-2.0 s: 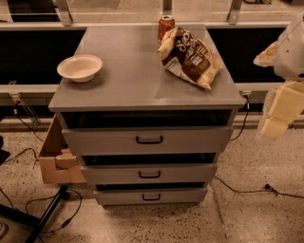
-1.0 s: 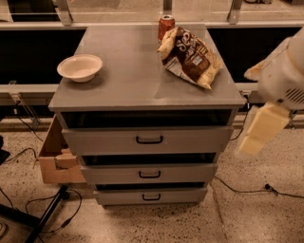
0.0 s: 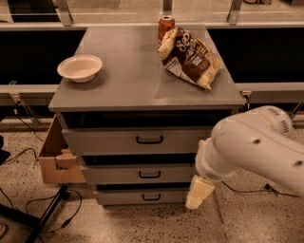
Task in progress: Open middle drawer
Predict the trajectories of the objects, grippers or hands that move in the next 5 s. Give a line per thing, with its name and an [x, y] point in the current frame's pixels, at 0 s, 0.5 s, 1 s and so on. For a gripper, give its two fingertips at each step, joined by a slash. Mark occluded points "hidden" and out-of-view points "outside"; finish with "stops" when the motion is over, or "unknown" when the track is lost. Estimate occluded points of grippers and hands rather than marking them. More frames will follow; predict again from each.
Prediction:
robot gripper: [200, 142]/[190, 207] [192, 153]/[183, 215] [189, 158]/[180, 218] [187, 160]/[181, 218] [185, 162]/[184, 216] [183, 164]/[186, 214] [181, 163]/[187, 210] [180, 160]/[185, 206] [178, 157]/[183, 201] [178, 159]/[182, 199] [181, 167]/[183, 193]

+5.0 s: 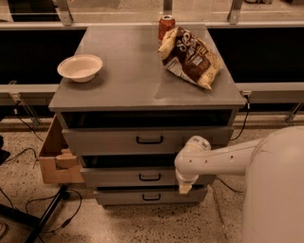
grey drawer with black handle: [149, 173] [150, 178] [149, 177] [149, 175] [149, 174] [149, 174] [149, 174] [149, 174] [150, 175] [150, 179] [150, 184]
robot gripper: [181, 167]/[183, 193] [189, 181]/[190, 192] [186, 172]/[190, 199] [184, 159]/[193, 207] [185, 152]/[198, 205] [181, 159]/[188, 209] [179, 163]/[183, 210] [178, 162]/[182, 207] [179, 170]/[181, 202] [183, 183]/[184, 194] [184, 191]/[185, 199]

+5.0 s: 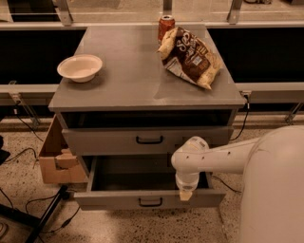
grey drawer with black handle: [150, 184] [150, 184] [150, 186] [150, 187] [150, 189] [150, 191] stops
robot gripper: [184, 191]/[185, 199] [184, 191]/[185, 199] [185, 194]/[186, 202] [188, 197]/[189, 206] [189, 201]/[190, 210] [191, 206]/[192, 215] [190, 208]/[191, 217] [190, 206]/[191, 219] [190, 200]/[191, 226] [191, 188]/[191, 239] [191, 187]/[190, 241]

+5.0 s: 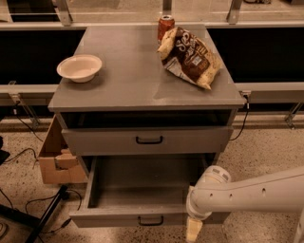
grey drawer with black handle: [150, 192] [150, 192] [150, 195] [151, 198] [151, 203] [151, 206] [151, 208] [151, 215] stops
robot gripper: [191, 187]/[190, 241] [188, 191]/[189, 241] [188, 202]/[190, 241] [190, 214]/[191, 241] [192, 223]/[193, 241] [193, 229]/[194, 241] [193, 231]/[194, 241] [196, 241]/[197, 241] [196, 241]/[197, 241] [196, 241]/[197, 241] [196, 238]/[197, 241]

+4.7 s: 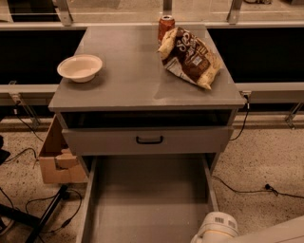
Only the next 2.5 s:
robot gripper: [196, 241]/[197, 241] [196, 236]/[197, 241] [195, 228]/[196, 241] [210, 215]/[204, 241] [218, 193]/[200, 241] [224, 176]/[199, 241]

